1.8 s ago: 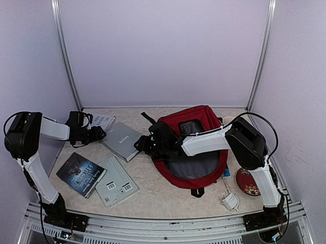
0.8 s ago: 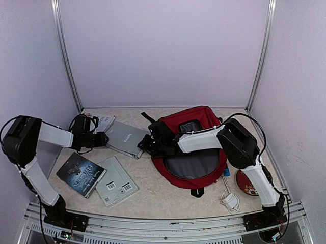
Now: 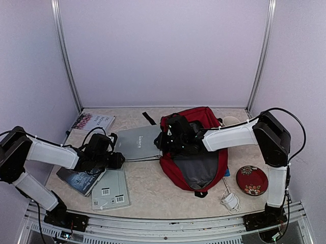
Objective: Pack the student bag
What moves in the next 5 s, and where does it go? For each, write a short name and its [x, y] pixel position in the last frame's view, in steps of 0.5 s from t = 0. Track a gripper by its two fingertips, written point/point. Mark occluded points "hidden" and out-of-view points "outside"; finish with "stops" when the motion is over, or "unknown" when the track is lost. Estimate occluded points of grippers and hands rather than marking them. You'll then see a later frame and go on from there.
grey ianra book: [139, 143] [147, 146] [150, 147] [153, 147] [153, 146] [157, 149] [165, 155] [170, 166] [170, 175] [171, 178] [173, 178]
red backpack: [194, 149] [198, 151] [200, 153] [201, 154] [201, 155] [201, 155] [199, 156] [195, 158] [193, 160] stops
robot's left gripper: [116, 159]/[125, 160] [123, 165]/[133, 167] [127, 164]/[137, 167] [131, 165]/[140, 168] [132, 165]/[141, 168] [131, 164]/[141, 168] [128, 149]/[140, 155] [133, 143]/[143, 149] [143, 167]/[152, 175] [135, 189]/[143, 194] [143, 194]/[152, 199]
robot's right gripper: [153, 142]/[158, 144] [160, 146]/[168, 148] [159, 143]/[171, 145] [165, 139]/[181, 143] [168, 143]/[176, 145] [163, 143]/[166, 144] [169, 133]/[172, 134] [186, 152]/[188, 153] [187, 158]/[189, 158] [190, 160]/[192, 160] [187, 166]/[191, 166]

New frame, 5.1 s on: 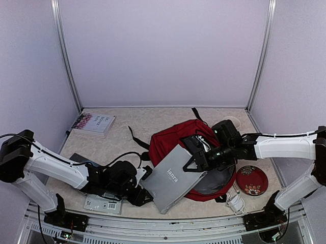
grey ianra book: [173, 178] [180, 152] [210, 127] [219, 137] [228, 147] [224, 165] [215, 164] [213, 151] [197, 150] [196, 161] [193, 158]
red backpack: [193, 160] [193, 160] [193, 160] [193, 160] [193, 160] [192, 159] [190, 156] [190, 155] [190, 155] [189, 154] [184, 151]
robot's left gripper: [143, 193]/[152, 199] [139, 173]/[150, 181] [175, 141]/[187, 150] [178, 144]/[192, 151] [174, 138]/[186, 142] [187, 146]/[187, 146] [192, 115]/[192, 116] [207, 118]/[208, 118] [198, 113]/[199, 114] [195, 114]/[195, 115] [193, 111]/[193, 111]
robot's right gripper: [184, 170]/[188, 169] [193, 147]/[195, 147] [267, 124]/[269, 126] [261, 144]/[263, 146] [243, 148]/[245, 149] [234, 165]/[236, 166] [228, 164]/[229, 165] [221, 149]/[223, 152] [192, 156]/[205, 165] [204, 171]/[211, 171] [201, 187]/[205, 187]

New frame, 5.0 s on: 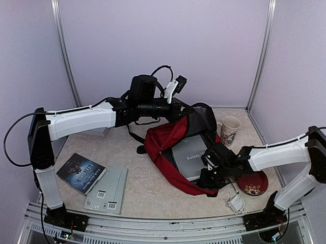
grey ianra book: [192, 157] [184, 147] [180, 142] stops
white book with pink flowers: [94, 124] [94, 124] [94, 124] [94, 124] [94, 124] [94, 124] [94, 124] [100, 126] [115, 129] [133, 134] [141, 134]
robot's left gripper: [192, 110]/[193, 111] [191, 111]/[192, 111] [153, 114]/[164, 112] [119, 107]/[136, 108] [103, 115]/[118, 122] [101, 116]/[114, 124] [109, 120]/[111, 122] [114, 124]/[115, 124] [124, 110]/[124, 110] [136, 121]/[136, 121] [140, 120]/[141, 120]
robot's right gripper: [198, 184]/[202, 184] [194, 152]/[198, 152] [204, 136]/[209, 137] [206, 144]/[211, 144] [195, 146]/[200, 145] [195, 145]/[200, 145] [197, 144]/[202, 143] [196, 144]/[201, 143] [158, 134]/[165, 134] [127, 139]/[142, 139] [135, 139]/[147, 138]

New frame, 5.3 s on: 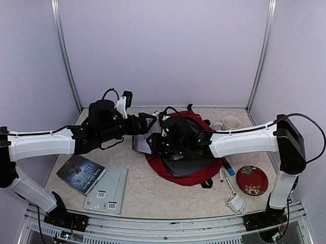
white book with pink flowers: [146, 133] [175, 113] [218, 103] [238, 128] [231, 132] [214, 139] [201, 153] [202, 146] [196, 136] [189, 135] [190, 145]
robot's left gripper: [139, 119]/[155, 118] [120, 99]/[138, 100] [157, 121]/[173, 126] [165, 135]/[180, 140] [163, 126]/[176, 130] [166, 128]/[177, 130] [174, 123]/[175, 123] [191, 104]/[192, 104] [198, 112]/[199, 113] [193, 108]/[194, 109] [189, 111]/[190, 112]
robot's right gripper: [149, 140]/[156, 140] [169, 117]/[175, 117] [237, 123]/[241, 126] [246, 137]/[251, 140] [238, 141]/[243, 143] [226, 145]/[231, 147] [215, 159]/[218, 162] [213, 152]/[215, 156] [207, 137]/[209, 142] [181, 133]/[192, 143] [195, 156]/[213, 160]

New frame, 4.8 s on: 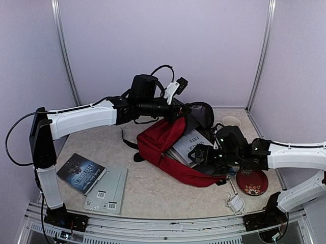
white book with pink flowers: [190, 145] [190, 145] [184, 141] [181, 141] [181, 142] stops
dark blue Wuthering Heights book: [81, 174] [81, 174] [81, 174] [81, 174] [81, 174] [81, 174] [80, 175] [90, 177] [111, 182] [125, 186] [125, 187]
pale green notebook with barcodes: [106, 189] [106, 189] [106, 189] [106, 189] [106, 189] [106, 189] [106, 189] [112, 192] [123, 196] [130, 200] [130, 200]
robot's left gripper: [190, 110]/[190, 111] [190, 112]/[190, 113] [192, 110]/[193, 110] [155, 114]/[158, 114] [128, 111]/[145, 110] [87, 145]/[105, 139] [59, 167]/[72, 155] [73, 168]/[87, 156] [94, 176]/[109, 164] [101, 180]/[118, 168] [103, 181]/[120, 170]
robot's right gripper: [189, 155]/[207, 159] [209, 163]/[217, 163] [189, 149]/[194, 149] [195, 143]/[201, 144] [197, 141]/[204, 142] [139, 162]/[147, 160] [129, 174]/[137, 172] [123, 176]/[130, 175] [133, 175]/[142, 174] [149, 184]/[161, 182] [144, 180]/[152, 181]

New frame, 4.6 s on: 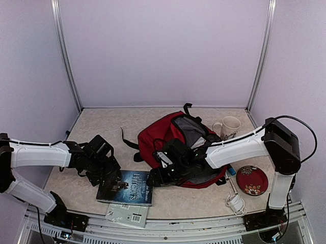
dark blue Wuthering Heights book: [125, 187] [125, 187] [129, 192] [133, 198] [130, 201] [125, 199] [124, 196] [133, 190] [141, 184] [151, 186] [152, 184]
robot's left gripper: [102, 181]/[119, 169] [103, 181]/[120, 170] [106, 181]/[124, 172] [111, 185]/[128, 178] [110, 186]/[127, 179] [107, 186]/[124, 179] [103, 184]/[121, 176] [106, 158]/[125, 152] [118, 138]/[135, 142] [139, 164]/[143, 191] [144, 179]/[144, 184]
robot's right gripper: [147, 183]/[159, 182] [143, 180]/[151, 180] [151, 184]/[160, 184] [154, 192]/[164, 193] [153, 196]/[159, 197] [148, 194]/[152, 195] [140, 187]/[143, 188] [152, 178]/[154, 176] [166, 183]/[168, 180] [175, 184]/[176, 180] [176, 183]/[176, 179]

